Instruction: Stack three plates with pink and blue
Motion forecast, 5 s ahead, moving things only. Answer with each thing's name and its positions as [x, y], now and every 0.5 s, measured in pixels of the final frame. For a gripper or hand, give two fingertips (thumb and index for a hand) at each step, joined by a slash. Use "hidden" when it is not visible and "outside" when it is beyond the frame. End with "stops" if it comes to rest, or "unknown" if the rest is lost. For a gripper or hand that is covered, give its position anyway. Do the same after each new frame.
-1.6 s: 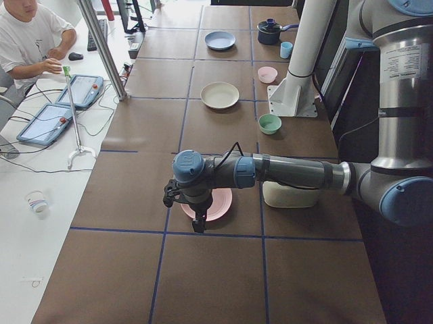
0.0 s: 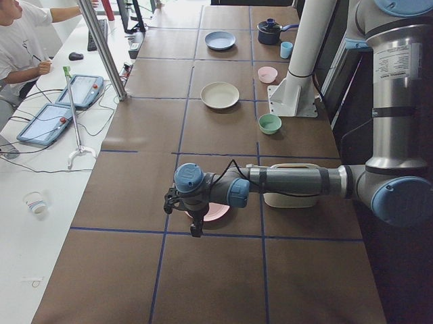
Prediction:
pink plate: [206, 202] [206, 200] [206, 197] [206, 195] [208, 174] [212, 139] [215, 105] [217, 89] [219, 92] stops
red bottle: [107, 7] [78, 16] [49, 25] [40, 36] [38, 35] [37, 25] [36, 15] [35, 9] hidden hidden hidden
left gripper: [196, 236]/[198, 230] [198, 234]/[199, 228] [199, 232]/[200, 227] [200, 229]/[200, 224] [202, 203]/[202, 199] [205, 163]/[205, 159] [208, 123]/[209, 120] [210, 103]/[211, 100] stops
right gripper: outside outside outside outside outside outside outside [220, 13]/[220, 11] [220, 17]/[220, 14] [220, 21]/[220, 19] [220, 30]/[220, 27]
hand on the left: [49, 62]/[51, 64] [44, 42]/[48, 42] [40, 22]/[44, 21] [35, 26]/[40, 25] [32, 34]/[39, 34] [30, 38]/[39, 38] [29, 43]/[39, 43] stops
hand on the right: [100, 6]/[106, 6] [74, 14]/[79, 15] [49, 23]/[52, 25] [39, 31]/[42, 34] [36, 28]/[38, 31] [34, 19]/[34, 20] [32, 10]/[30, 8] [30, 4]/[28, 2] [28, 2]/[28, 1] [26, 1]/[28, 0] outside

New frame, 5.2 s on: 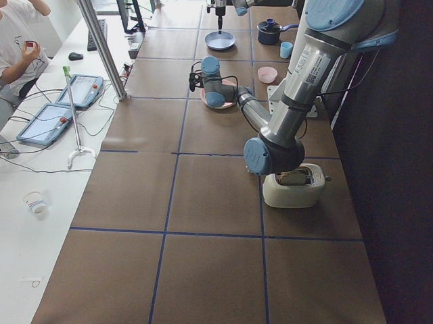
blue plate: [220, 40] [219, 42] [217, 44] [216, 63] [214, 81] [216, 88] [218, 90] stops
red bottle: hidden hidden [37, 4] [40, 18] [44, 32] [44, 34] [44, 33] [48, 29] [68, 22] [89, 14] [107, 7]
left gripper: [212, 106]/[212, 102] [212, 106]/[212, 102] [212, 106]/[212, 102] [211, 103]/[211, 99] [209, 101]/[210, 97] [204, 108]/[205, 104] [198, 118]/[199, 114] [192, 133]/[194, 130] [187, 167]/[190, 163] [182, 201]/[187, 197] [178, 232]/[184, 228]
right gripper: [220, 34]/[220, 31] [218, 35]/[218, 32] [217, 36]/[217, 33] [217, 53]/[217, 50] [217, 70]/[217, 67] [215, 65]/[215, 63] [213, 54]/[213, 51] [210, 45]/[211, 42] outside outside outside
hand on the left: [25, 44]/[37, 43] [26, 44]/[37, 44] [26, 44]/[38, 44] [31, 37]/[41, 37] [36, 30]/[44, 29] [37, 26]/[44, 25] [38, 22]/[44, 22] [39, 22]/[44, 22] [43, 34]/[48, 36] [48, 47]/[52, 49] [52, 59]/[56, 61]
hand on the right: outside outside [34, 4]/[33, 0] [37, 16]/[39, 15] [39, 29]/[45, 29] [40, 31]/[46, 31] [39, 29]/[46, 29] [43, 26]/[49, 26] [64, 20]/[69, 19] [85, 14]/[89, 12] [101, 10]/[105, 9]

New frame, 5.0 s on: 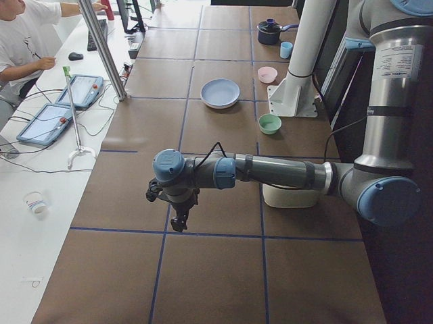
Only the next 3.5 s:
left gripper: [177, 232]/[183, 227] [183, 234]/[187, 230] [188, 237]/[191, 233] [188, 239]/[190, 234] [188, 238]/[189, 233] [189, 234]/[189, 229] [192, 239]/[192, 233] [194, 242]/[194, 236]
hand on the right: [104, 8]/[108, 6] [77, 33]/[80, 33] [50, 57]/[52, 60] stops

